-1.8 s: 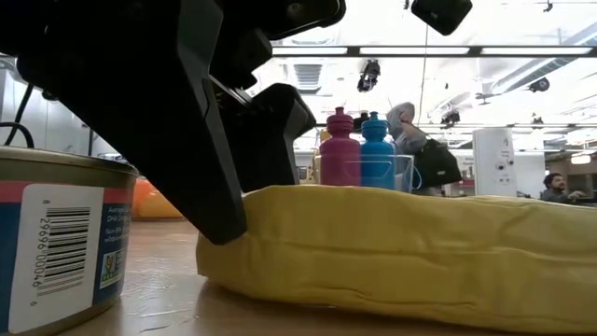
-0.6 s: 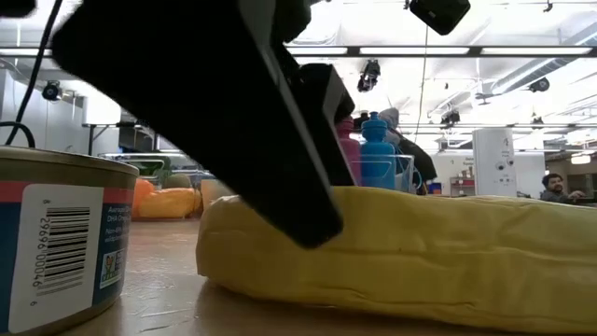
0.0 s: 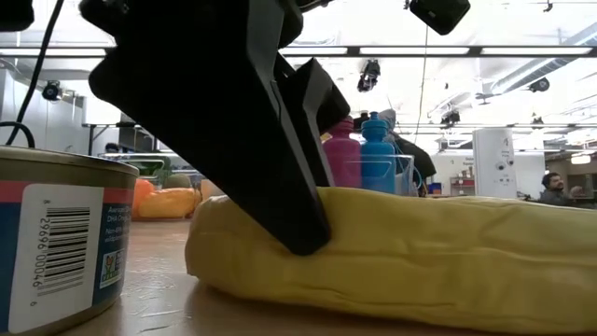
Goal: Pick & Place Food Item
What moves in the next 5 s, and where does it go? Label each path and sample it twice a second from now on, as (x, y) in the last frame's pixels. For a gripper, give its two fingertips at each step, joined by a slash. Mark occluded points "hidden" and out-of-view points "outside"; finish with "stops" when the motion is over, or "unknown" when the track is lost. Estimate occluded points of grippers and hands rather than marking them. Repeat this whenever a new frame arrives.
yellow toy banana: (410, 259) (304, 133) (201, 28) (160, 47) (176, 92) (173, 129) (180, 161) (191, 174) stops
robot's left gripper: (327, 241)/(308, 243) (290, 126)/(283, 123) (208, 26)/(208, 22) (180, 49)/(185, 47) (182, 103)/(188, 104) (196, 138)/(201, 139) (186, 148)/(198, 150) (181, 146)/(202, 150) (185, 104)/(209, 101) (191, 51)/(207, 33) outside
robot's right gripper: outside/(423, 3) outside/(422, 1) outside/(421, 0) outside/(410, 12) stops

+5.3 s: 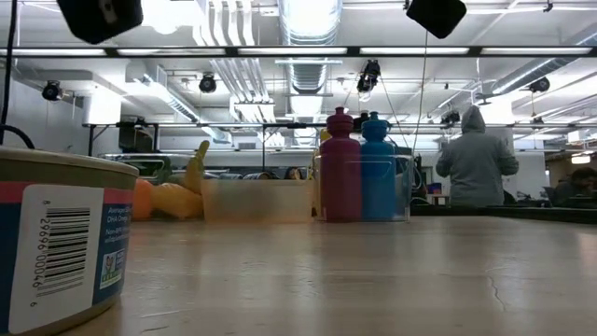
blue-labelled tuna can: (42, 241) (42, 241) (83, 235) (126, 229) (212, 220) (221, 220) stops
robot's left gripper: outside (18, 0)/outside outside (107, 208)/(80, 195) (212, 203)/(208, 200) (234, 165)/(230, 156) (244, 74)/(242, 52) outside outside outside outside
robot's right gripper: outside/(412, 15) outside/(412, 16) outside/(412, 16) outside/(411, 15) outside/(411, 14) outside/(410, 14) outside/(406, 9) outside/(404, 12) (398, 6)/(387, 30) (379, 47)/(379, 50) (365, 75)/(365, 75)

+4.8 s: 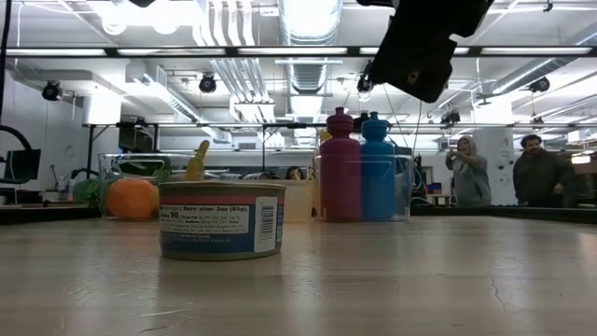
robot's right gripper: (373, 78)/(373, 78) (356, 75)/(356, 75) (294, 74)/(294, 74) (251, 95)/(252, 95) (259, 142)/(259, 142) (272, 155)/(272, 156) (273, 165)/(273, 165) (264, 181)/(264, 181) (258, 171)/(258, 171) (266, 182)/(266, 182) (276, 188)/(276, 189)

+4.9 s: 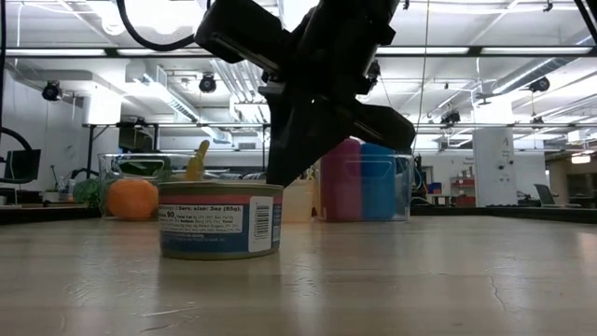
blue-labelled tuna can: (220, 219) (238, 197) (279, 189) (272, 191) stops
robot's right gripper: (275, 188)/(275, 188) (293, 196)/(293, 196) (309, 217)/(309, 217) (313, 218)/(314, 218) (333, 143)/(333, 143) (320, 43)/(321, 43) (284, 12)/(284, 13) (274, 12)/(286, 23) (252, 16)/(296, 53) (240, 88)/(305, 125) (231, 121)/(301, 153)

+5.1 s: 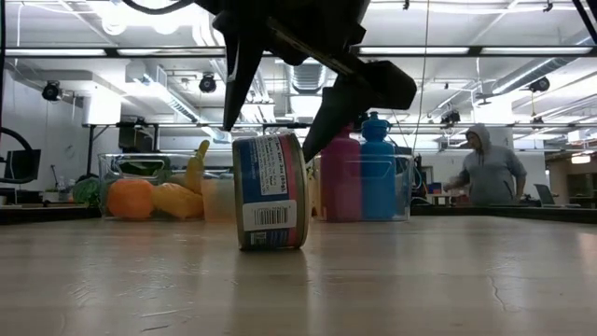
blue-labelled tuna can: (271, 191) (272, 191) (273, 191) (273, 191) (277, 191) (277, 188) (270, 159) (261, 125) (254, 111) (250, 134) (247, 160)
robot's right gripper: (233, 126)/(301, 156) (243, 138)/(306, 162) (227, 117)/(295, 149) (226, 157)/(293, 182) (226, 163)/(295, 187) (244, 173)/(283, 186) (255, 157)/(290, 167) (238, 90)/(261, 101) (244, 103)/(263, 111) (238, 111)/(250, 118) (243, 152)/(253, 155)

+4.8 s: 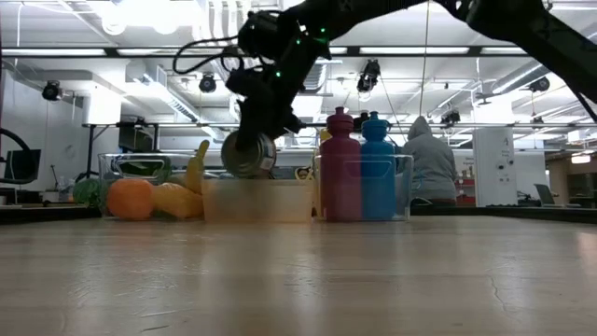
blue-labelled tuna can: (248, 154) (245, 168) (243, 183) (240, 197) stops
robot's right gripper: (241, 143)/(251, 148) (243, 155)/(251, 158) (242, 155)/(252, 158) (240, 154)/(251, 158) (240, 96)/(247, 102) outside outside outside outside outside outside

